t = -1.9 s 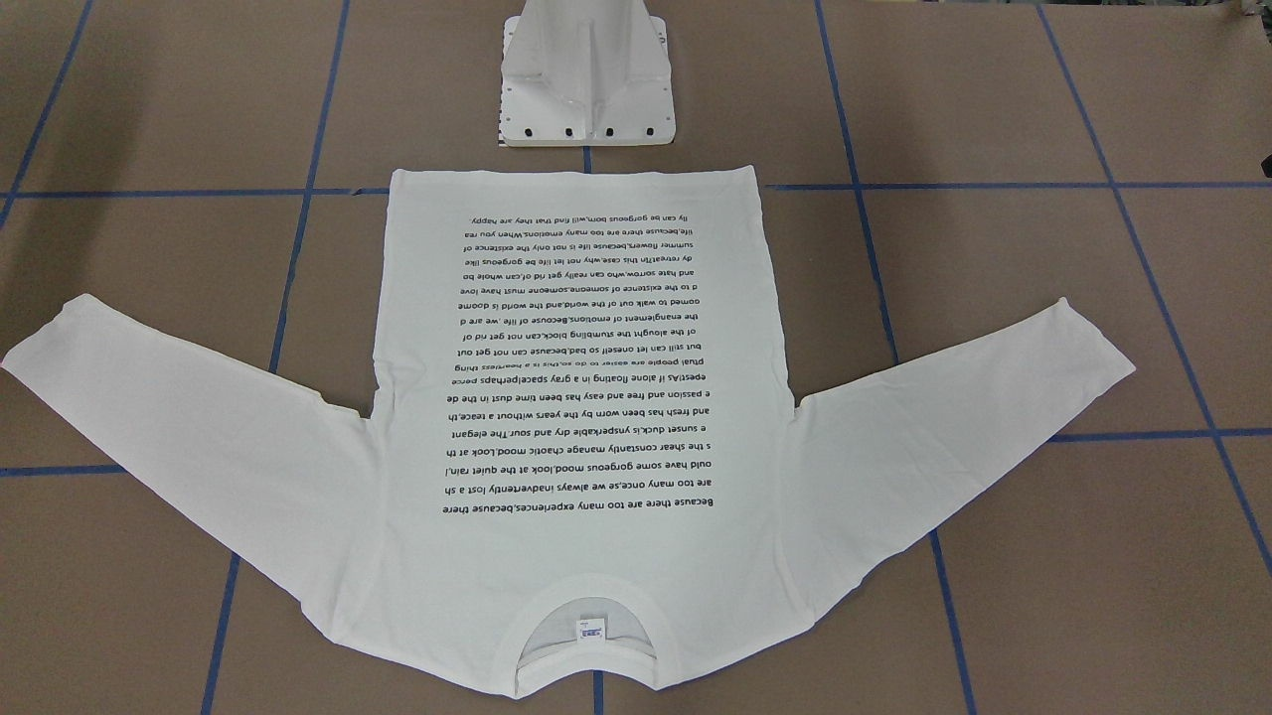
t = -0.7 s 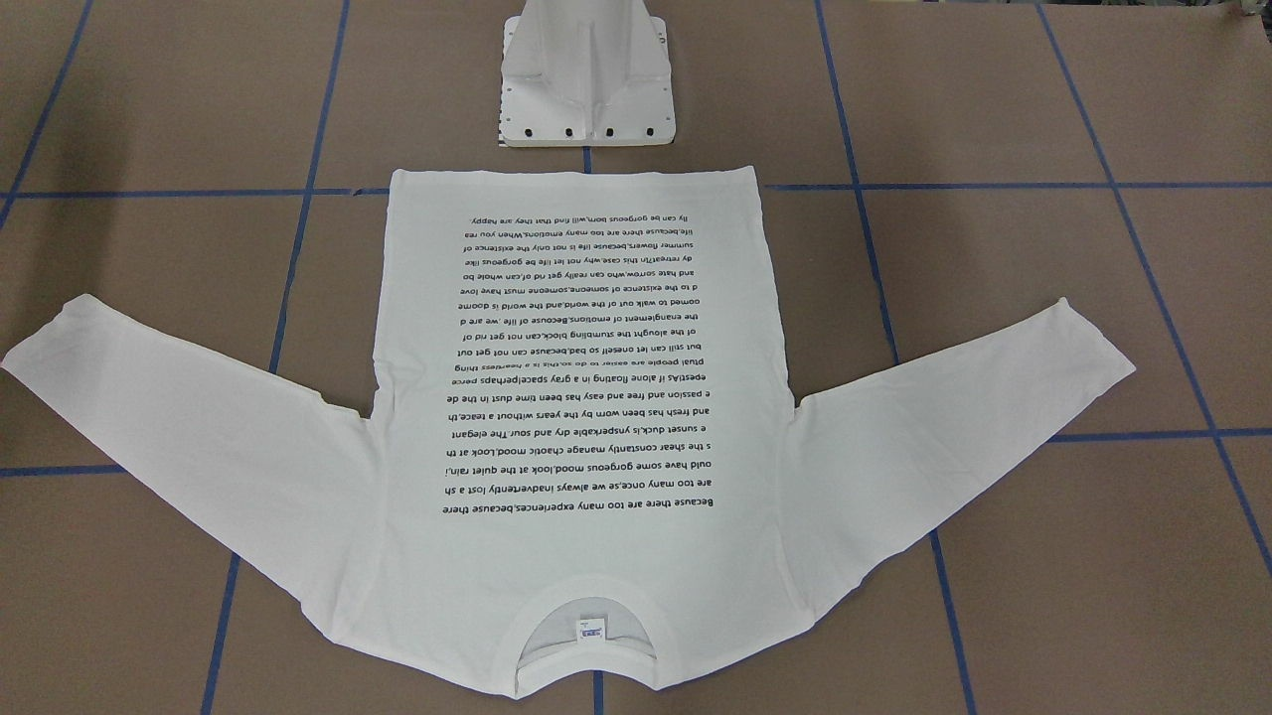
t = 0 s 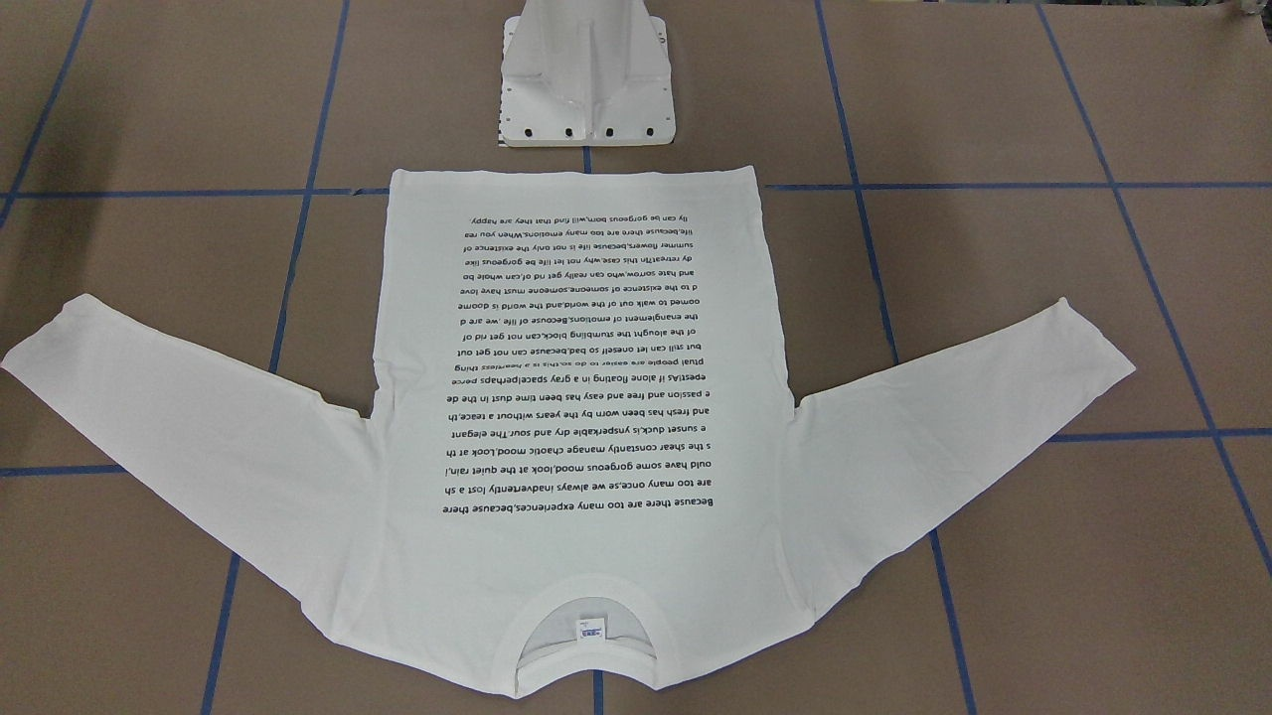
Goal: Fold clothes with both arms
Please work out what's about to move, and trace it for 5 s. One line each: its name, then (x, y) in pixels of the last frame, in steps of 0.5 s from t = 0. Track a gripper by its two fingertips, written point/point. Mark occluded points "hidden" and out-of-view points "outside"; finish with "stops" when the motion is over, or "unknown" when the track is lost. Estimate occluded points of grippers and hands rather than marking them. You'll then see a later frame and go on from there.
robot's right gripper: outside outside (16, 344)/outside (33, 364)/outside (36, 370)/outside (36, 368)/outside (36, 365)/outside (30, 366)/(20, 368) (23, 348)/(22, 348) (37, 328)/(36, 328) (155, 333)/(153, 333)

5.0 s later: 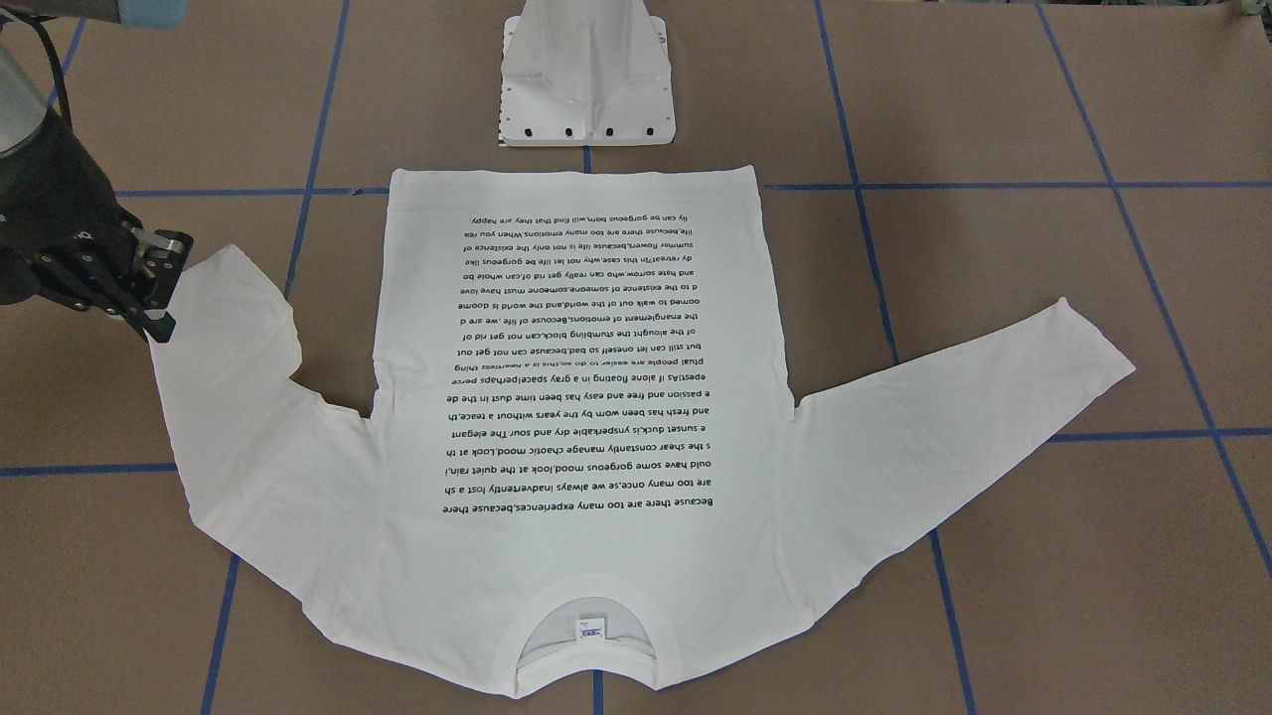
white long-sleeved shirt with black text: (586, 431) (615, 433) (636, 435) stops
robot's left gripper: outside outside outside outside outside outside outside outside/(1190, 275) (1181, 328)/(1105, 296) (1133, 312)/(1069, 279) (1109, 310)/(1052, 279)
robot's right gripper: (163, 334)/(161, 335) (405, 380)/(403, 380) (648, 433)/(646, 433) (737, 429)/(735, 429) (784, 434)/(746, 432) (814, 449)/(719, 441) (643, 505)/(537, 504) (354, 516)/(244, 533) (102, 446)/outside (48, 397)/outside (44, 393)/outside

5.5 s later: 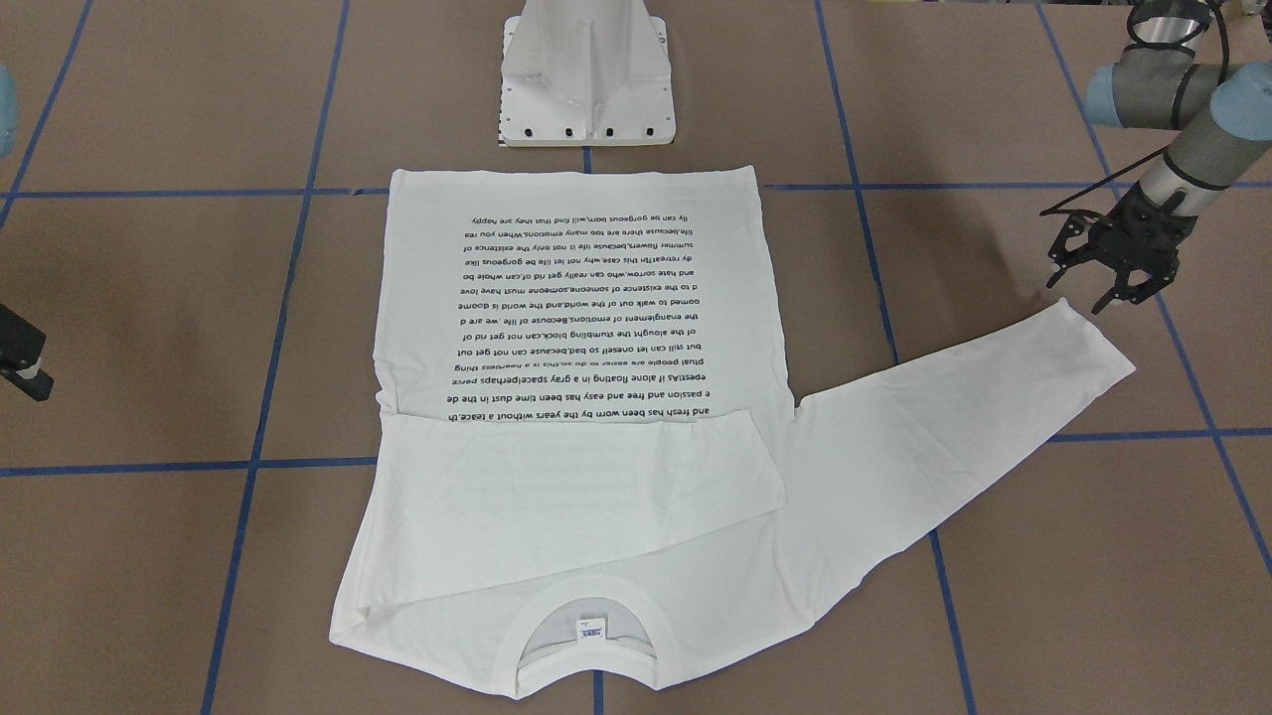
white long-sleeved shirt with black text: (640, 435) (640, 435) (640, 435) (640, 436) (640, 441) (617, 441) (591, 439) (584, 438) stops
robot's left gripper: (1092, 311)/(1049, 286) (1084, 313)/(1048, 292) (1063, 305)/(1062, 305) (1059, 307)/(1059, 307) (1113, 370)/(1112, 370) (1008, 412)/(1007, 412) (684, 395)/(683, 395) (509, 383)/(509, 382) (458, 352)/(456, 351) (477, 336)/(429, 304) (612, 385)/(544, 335)
robot's right gripper: (43, 393)/outside (44, 392)/outside (44, 392)/outside (46, 391)/outside (46, 391)/outside (44, 389)/outside (40, 386)/outside (35, 383)/outside (36, 374)/outside (40, 372)/outside (107, 369)/(8, 393)

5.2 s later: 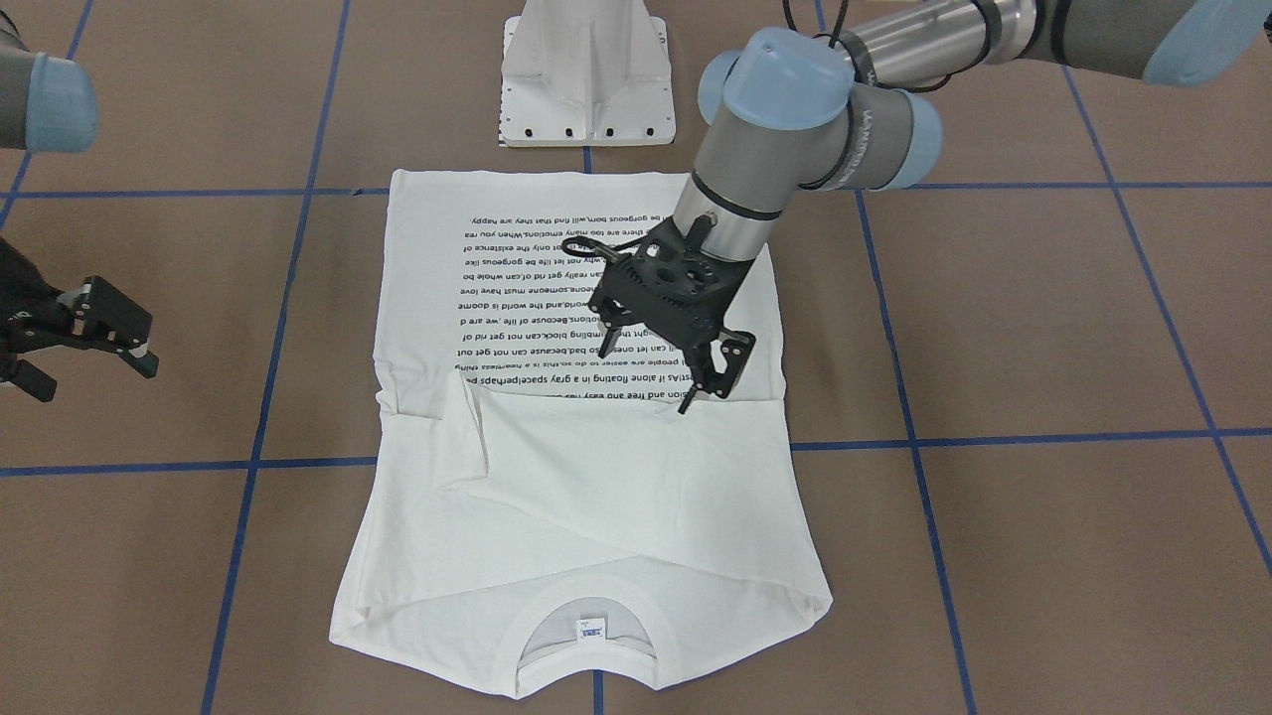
robot's left gripper: (680, 405)/(609, 355) (850, 380)/(775, 320) (875, 348)/(798, 288) (880, 345)/(802, 287) (884, 346)/(806, 288) (886, 346)/(808, 288) (890, 345)/(812, 289) (914, 308)/(830, 263) (869, 209)/(795, 171) (775, 152)/(711, 129) (758, 158)/(703, 144)
robot's right gripper: (152, 371)/(56, 393) (329, 392)/(242, 402) (477, 415)/(396, 419) (496, 414)/(421, 418) (486, 403)/(414, 408) (442, 415)/(367, 423) (347, 415)/(264, 425) (343, 329)/(254, 340) (354, 210)/(275, 216) (391, 157)/(322, 160) (418, 132)/(354, 136)

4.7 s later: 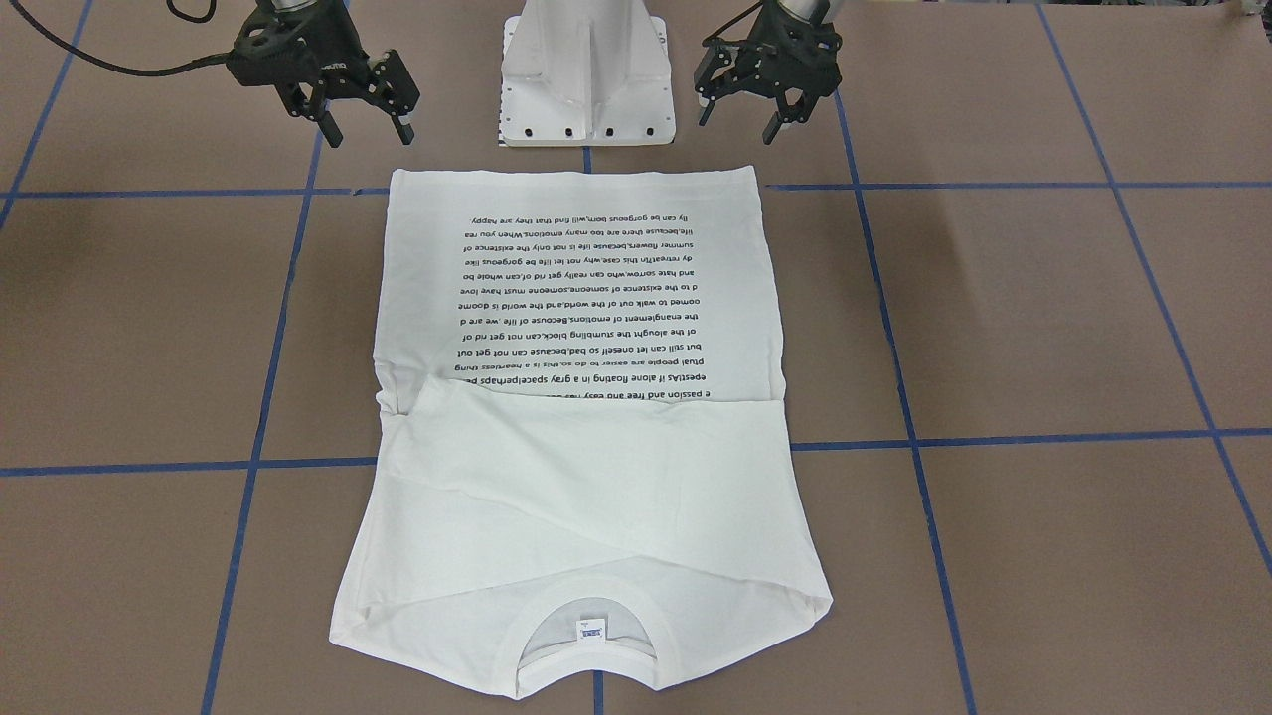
robot's left gripper: (761, 144)/(702, 126) (755, 168)/(705, 156) (751, 172)/(710, 163) (761, 176)/(721, 167) (754, 177)/(728, 172) (749, 178)/(736, 175) (743, 176)/(741, 176) (730, 164)/(728, 164) stops
robot's right gripper: (407, 144)/(341, 146) (420, 129)/(357, 134) (421, 127)/(360, 132) (422, 127)/(360, 133) (423, 127)/(361, 132) (422, 128)/(361, 133) (423, 130)/(361, 135) (416, 148)/(358, 155) (403, 166)/(365, 171) (393, 180)/(364, 182) (407, 180)/(379, 182)

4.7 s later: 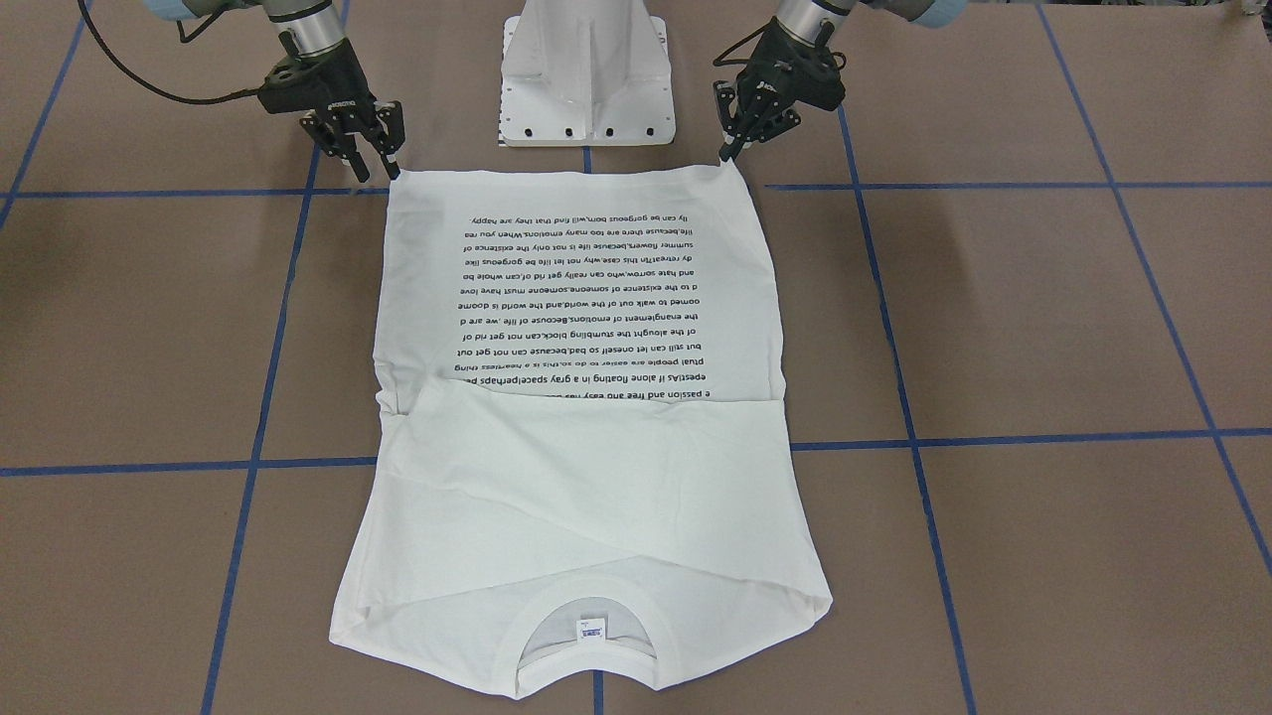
white long-sleeved shirt with black text: (580, 435) (580, 435) (580, 434) (580, 434) (579, 423) (576, 386) (572, 350) (574, 362) (580, 409) (582, 423) (584, 433)
robot's left gripper: (724, 162)/(723, 162) (724, 162)/(723, 161) (725, 162)/(723, 162) (724, 161)/(722, 160) (720, 142)/(719, 142) (735, 21)/(734, 20) (732, 50)/(730, 49) (766, 197)/(764, 197) (798, 351)/(796, 351) (805, 493)/(803, 493) (813, 514)/(811, 514)
robot's right gripper: (395, 180)/(366, 183) (416, 182)/(387, 184) (417, 185)/(391, 186) (407, 183)/(401, 183) (399, 163)/(397, 163) (361, 60)/(359, 60) (342, 82)/(340, 82) (317, 197)/(314, 197) (336, 345)/(333, 345) (381, 475)/(378, 475) (366, 516)/(363, 516)

